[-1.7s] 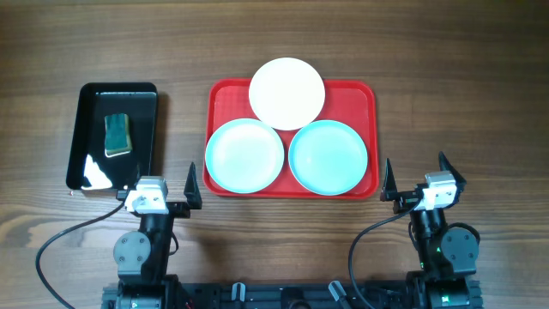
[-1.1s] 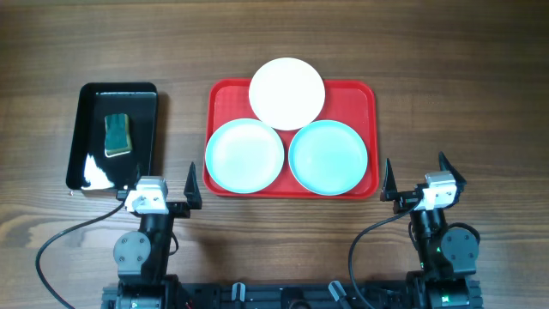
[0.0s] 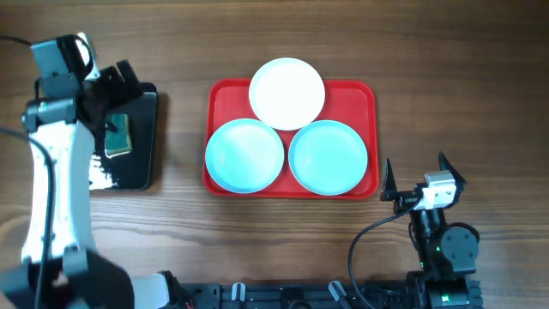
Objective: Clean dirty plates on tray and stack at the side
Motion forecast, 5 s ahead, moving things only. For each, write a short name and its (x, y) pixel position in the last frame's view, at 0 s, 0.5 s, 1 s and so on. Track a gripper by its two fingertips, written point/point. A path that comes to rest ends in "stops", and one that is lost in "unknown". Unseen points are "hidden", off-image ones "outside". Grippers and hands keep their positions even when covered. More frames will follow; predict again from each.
green and yellow sponge: (118, 135) (113, 123) (108, 111) (103, 99) (153, 119) (204, 140) (236, 153) (241, 154) (242, 154) (243, 153) (194, 147)
robot's left gripper: (88, 87)/(133, 71) (104, 137)/(135, 120) (120, 124)/(120, 124) (100, 98)/(100, 97) (238, 143)/(239, 143) (236, 145)/(236, 145) (237, 146)/(237, 146) (237, 154)/(246, 152) (235, 149)/(235, 149) (243, 151)/(243, 151) (193, 142)/(193, 142)
robot's right gripper: (388, 160)/(438, 153) (388, 160)/(438, 153) (388, 160)/(438, 153) (389, 158)/(439, 151) (391, 147)/(447, 117) (293, 116)/(315, 111) (273, 141)/(278, 139) (275, 142)/(278, 141) stops

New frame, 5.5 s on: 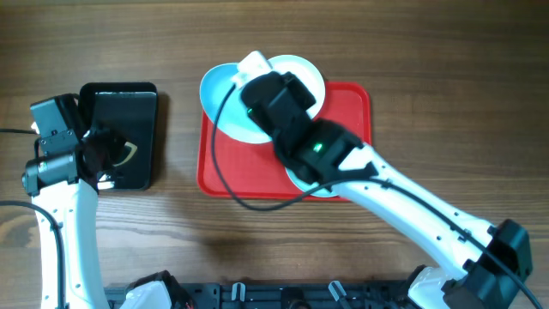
green and yellow sponge: (123, 153) (124, 153) (124, 153) (124, 153) (133, 150) (180, 140) (241, 152) hidden (129, 138) (144, 130) (215, 137)
light blue plate: (240, 103) (236, 134) (420, 88) (415, 97) stops
white plate: (287, 91) (287, 91) (287, 91) (286, 91) (273, 103) (241, 147) (240, 148) (241, 129) (251, 102) (266, 105) (256, 129)
robot's left gripper: (112, 142)/(112, 142) (112, 143)/(112, 143) (112, 143)/(112, 143) (114, 145)/(114, 145) (116, 145)/(116, 145) (183, 133)/(183, 133) (219, 150)/(219, 150) (138, 106)/(139, 106) (105, 137)/(106, 137) (134, 124)/(134, 124) (226, 126)/(226, 126)
robot's right gripper: (272, 77)/(272, 77) (247, 95)/(247, 95) (460, 92)/(460, 92) (364, 49)/(387, 51) (299, 95)/(301, 95) (271, 133)/(271, 133) (272, 132)/(272, 132) (269, 122)/(269, 122) (241, 71)/(241, 71) (299, 82)/(300, 82) (282, 117)/(282, 116)

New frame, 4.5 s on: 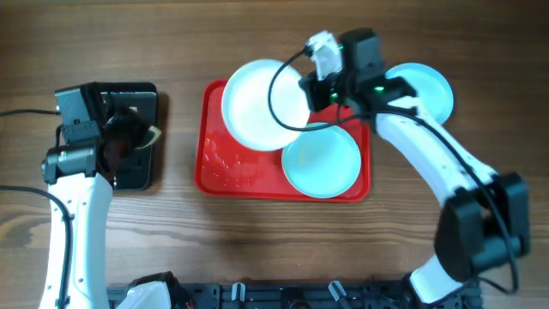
green and yellow sponge: (144, 130) (215, 137) hidden hidden hidden (124, 126) (118, 157) (119, 156) (120, 155) (136, 142) hidden
white plate: (266, 105) (256, 129) (248, 137) (243, 135) (238, 132) (300, 105) (389, 70) (403, 84) (415, 96) stops
teal plate: (321, 160) (325, 160) (326, 160) (326, 160) (326, 160) (326, 160) (326, 160) (326, 160) (322, 160) (303, 159) (289, 155)
robot's left gripper: (134, 124)/(134, 124) (226, 126)/(226, 126) (212, 145)/(212, 145) (232, 153)/(232, 153) (172, 108)/(172, 108) (86, 143)/(86, 143) (101, 146)/(101, 146) (101, 146)/(101, 146) (102, 144)/(102, 144) (158, 133)/(158, 133) (293, 149)/(293, 149)
robot's right gripper: (299, 82)/(300, 82) (282, 117)/(282, 116) (275, 129)/(276, 128) (276, 122)/(276, 122) (265, 105)/(265, 105) (222, 82)/(222, 82) (437, 69)/(437, 69) (423, 91)/(440, 99) (343, 142)/(363, 137) (332, 146)/(332, 146) (320, 141)/(320, 141)

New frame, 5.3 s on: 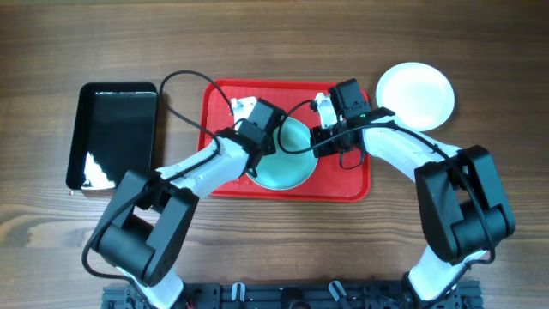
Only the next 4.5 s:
green and yellow sponge: hidden hidden hidden (122, 141) (119, 142) (115, 150) (116, 152) (116, 152) (116, 152) (105, 151)
teal plate: (280, 153) (288, 116) (297, 91) (348, 90) (416, 95) stops
robot's left gripper: (253, 140)/(253, 140) (224, 134)/(224, 134) (102, 132)/(102, 132) (109, 136)/(109, 136) (97, 124)/(97, 124) (80, 117)/(102, 79) (93, 137)/(115, 99) (93, 137)/(116, 100) (93, 137)/(116, 100) (155, 147)/(199, 148)
robot's right gripper: (313, 146)/(314, 146) (314, 148)/(315, 148) (286, 61)/(286, 61) (443, 65)/(443, 65) (423, 76)/(449, 83) (389, 99)/(421, 93) (395, 178)/(442, 179) (383, 158)/(427, 149) (396, 155)/(440, 155) (397, 155)/(441, 155)

